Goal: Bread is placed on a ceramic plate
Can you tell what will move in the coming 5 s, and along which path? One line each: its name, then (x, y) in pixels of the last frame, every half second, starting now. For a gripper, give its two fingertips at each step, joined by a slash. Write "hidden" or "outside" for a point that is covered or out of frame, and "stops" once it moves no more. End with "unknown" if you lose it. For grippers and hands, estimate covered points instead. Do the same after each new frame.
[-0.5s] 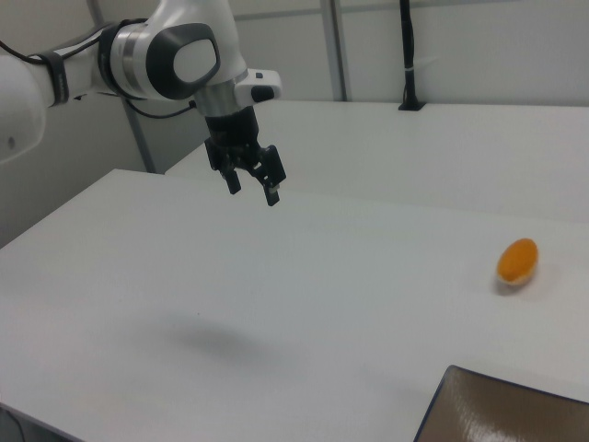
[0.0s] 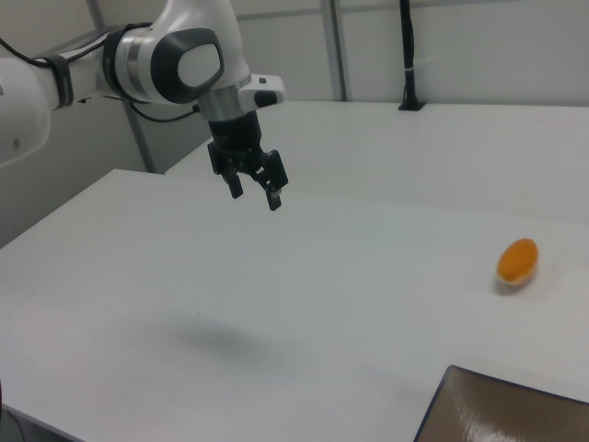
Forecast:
orange bread roll: (517, 262) (517, 262) (517, 262) (517, 262) (517, 262) (517, 262) (517, 262) (523, 260) (531, 258) (522, 266) (514, 274)
gripper: (276, 208)/(241, 197) (279, 206)/(245, 195) (353, 183)/(318, 171) (451, 189)/(412, 180) (502, 220)/(462, 214) (526, 257)/(485, 250) (529, 271)/(487, 264) (521, 273)/(501, 269) (534, 265)/(515, 262) (531, 243)/(511, 240) (517, 272)/(496, 267)

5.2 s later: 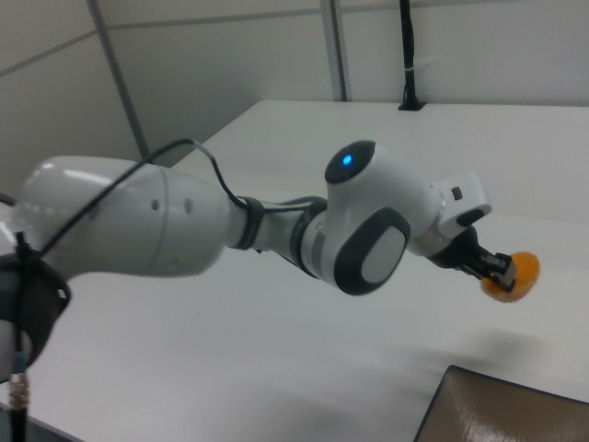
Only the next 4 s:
orange bread roll: (511, 277) (491, 324) (480, 350) hidden hidden hidden (507, 440) stops
gripper: (511, 285)/(490, 279) (482, 306)/(461, 299) (489, 375)/(457, 361) (493, 374)/(439, 352) (467, 326)/(419, 299) (382, 254)/(337, 229) (306, 217)/(268, 201) (274, 209)/(236, 198) (266, 206)/(228, 196)

